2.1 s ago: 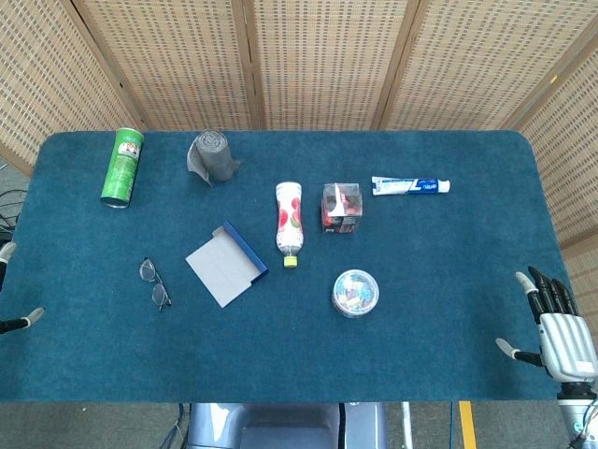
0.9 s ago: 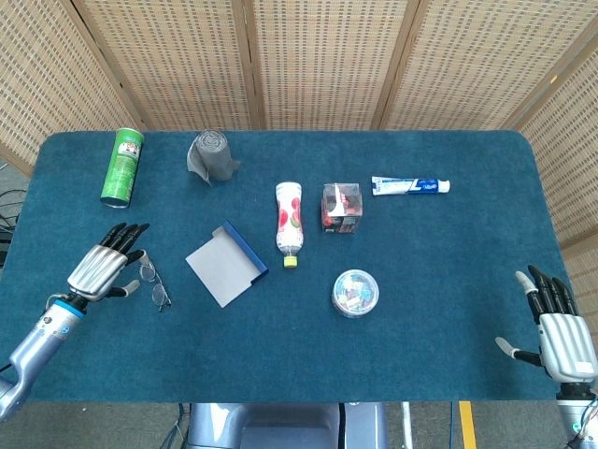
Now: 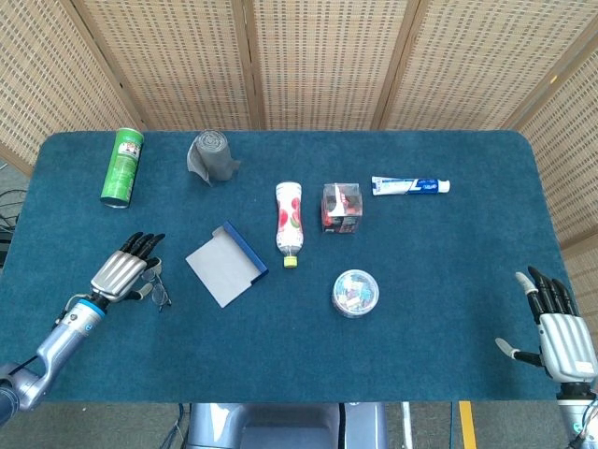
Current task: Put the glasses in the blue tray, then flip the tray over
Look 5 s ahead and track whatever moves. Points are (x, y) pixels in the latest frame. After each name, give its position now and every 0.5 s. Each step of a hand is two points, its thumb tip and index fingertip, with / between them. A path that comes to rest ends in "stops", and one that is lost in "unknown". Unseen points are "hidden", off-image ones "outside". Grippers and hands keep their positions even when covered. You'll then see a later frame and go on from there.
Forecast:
thin-framed glasses: (155, 284) (157, 284) (160, 282) (178, 271) (213, 268) (227, 261) (233, 260) stops
left robot hand: (151, 285)/(160, 266) (153, 281)/(159, 270) (155, 278)/(160, 267) (170, 271)/(175, 261) (204, 265)/(209, 257) (219, 258)/(224, 250) (226, 258)/(236, 244) (227, 259)/(248, 228) (213, 271)/(240, 226) (200, 284)/(216, 248) (199, 286)/(210, 258)

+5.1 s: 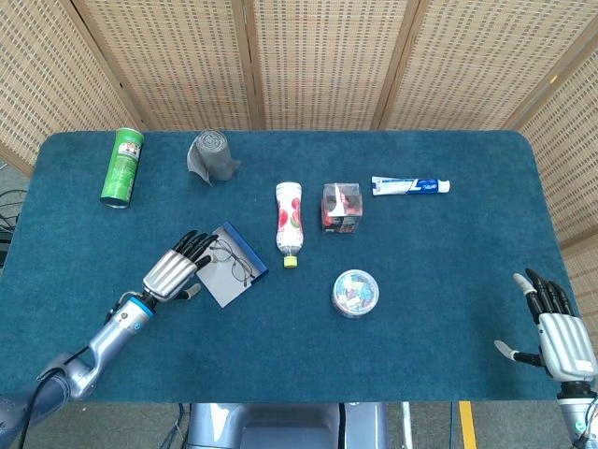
thin-framed glasses: (233, 262) (233, 262) (233, 262) (233, 260) (234, 261) (204, 279) hidden hidden hidden hidden hidden
blue tray with grey flap: (227, 264) (227, 264) (227, 264) (228, 262) (229, 261) (204, 276) (185, 284) (177, 289) (182, 288) stops
left robot hand: (200, 286)/(210, 259) (198, 286)/(208, 260) (198, 284)/(208, 258) (200, 279)/(210, 259) (201, 274)/(211, 258) (186, 274)/(194, 261) (172, 276)/(181, 265) (170, 277)/(178, 268) (176, 274)/(189, 253) (169, 283)/(193, 240) (165, 305)/(199, 258)

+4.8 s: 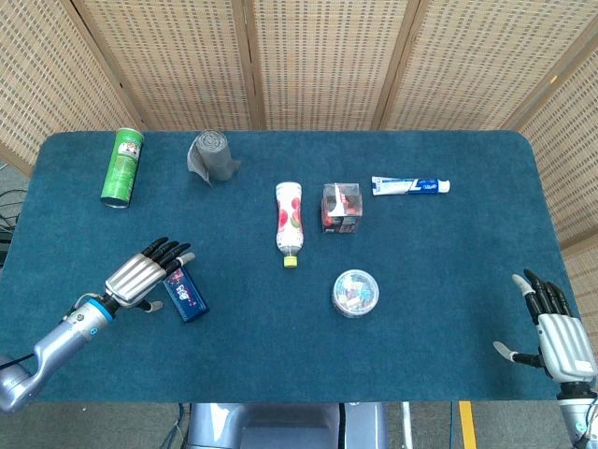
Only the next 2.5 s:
left robot hand: (162, 304)/(193, 255) (171, 306)/(208, 261) (180, 299)/(215, 259) (184, 299)/(215, 258) (170, 293)/(196, 248) (150, 284)/(171, 233)

